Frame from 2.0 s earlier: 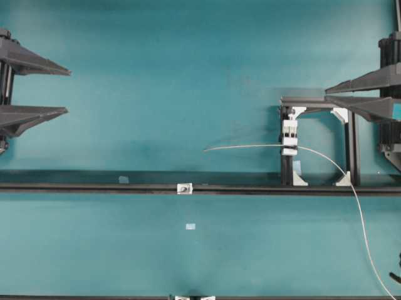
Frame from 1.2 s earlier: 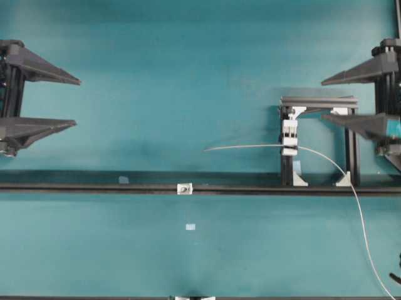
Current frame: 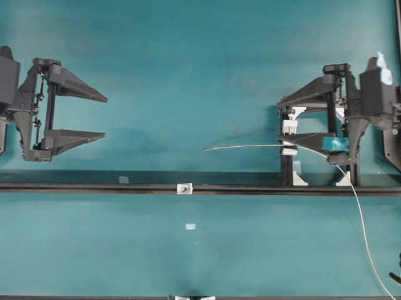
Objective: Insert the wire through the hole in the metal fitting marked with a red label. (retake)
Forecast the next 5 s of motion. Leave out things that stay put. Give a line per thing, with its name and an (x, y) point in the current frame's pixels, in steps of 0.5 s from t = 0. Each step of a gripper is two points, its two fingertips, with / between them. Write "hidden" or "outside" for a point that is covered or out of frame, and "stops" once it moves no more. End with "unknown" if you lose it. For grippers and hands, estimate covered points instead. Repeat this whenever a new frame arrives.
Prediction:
thin white wire: (337, 166) (337, 166) (337, 166) (337, 166) (337, 166) (337, 166) (337, 166) (337, 166) (332, 169) (320, 177) (312, 179)
robot's left gripper: (107, 104)/(104, 137) (113, 110)/(111, 141) (120, 114)/(119, 144) (120, 114)/(119, 144) (120, 113)/(119, 144) (120, 114)/(119, 144) (119, 114)/(118, 144) (119, 114)/(118, 144) (119, 114)/(118, 144) (119, 114)/(118, 143) (119, 108)/(118, 138)
robot's right gripper: (286, 141)/(285, 104) (267, 146)/(268, 112) (250, 150)/(252, 117) (241, 153)/(245, 122) (234, 154)/(238, 123) (229, 151)/(233, 121) (228, 151)/(232, 121) (230, 138)/(230, 134) (229, 136)/(230, 136) (231, 131)/(231, 130) (241, 120)/(241, 119)

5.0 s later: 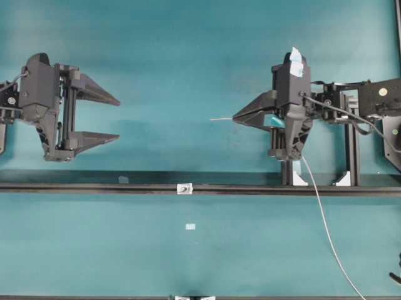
thin white wire: (312, 179) (320, 179) (315, 191) (311, 203) (307, 210) (305, 209) (305, 208) (305, 207) (303, 206) (302, 206) (296, 209)
robot's left gripper: (119, 108)/(118, 138) (119, 106)/(119, 135) (135, 135)/(131, 164) (156, 163)/(149, 192) (163, 166)/(156, 195) (168, 168)/(161, 197) (168, 168)/(161, 197) (169, 168)/(162, 197) (169, 170)/(162, 199) stops
robot's right gripper: (241, 120)/(241, 119) (249, 128)/(249, 127) (243, 157)/(243, 156) (244, 184)/(244, 183) (237, 196)/(237, 195) (234, 197)/(234, 196) (233, 195)/(233, 194) (233, 195)/(233, 194) (232, 194)/(232, 193) (231, 194)/(231, 193) (224, 195)/(224, 194)

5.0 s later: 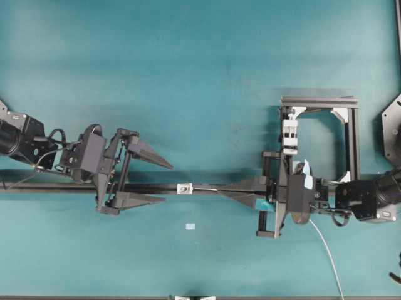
thin white wire: (296, 209) (294, 209) (289, 212) (283, 214) (279, 213) (276, 212) stops
robot's left gripper: (171, 172)/(164, 200) (171, 172)/(164, 200) (171, 172)/(164, 200) (173, 172)/(166, 201) (173, 173)/(167, 201) (173, 173)/(167, 201) (174, 173)/(167, 201) (176, 175)/(171, 203) (175, 182)/(173, 196) (174, 190)/(174, 190) (175, 192)/(175, 192)
robot's right gripper: (224, 195)/(224, 194) (222, 194)/(222, 193) (216, 194)/(216, 193) (210, 193)/(211, 192) (205, 193)/(205, 192) (202, 193)/(202, 192) stops

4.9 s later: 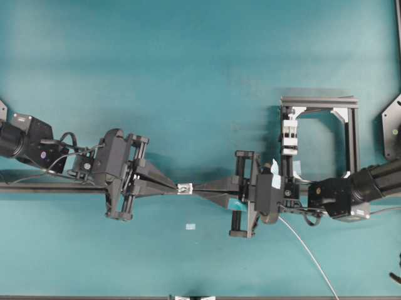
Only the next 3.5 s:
thin white wire: (274, 212) (274, 212) (270, 213) (255, 214) (241, 215) (235, 212) stops
robot's left gripper: (175, 192)/(175, 192) (175, 192)/(174, 192) (171, 192)/(171, 192) (141, 189)/(141, 189) (121, 184)/(121, 184) (108, 182)/(108, 182) (104, 182)/(104, 183) (107, 178)/(104, 189)
robot's right gripper: (199, 194)/(200, 193) (198, 202)/(200, 183) (202, 205)/(206, 173) stops

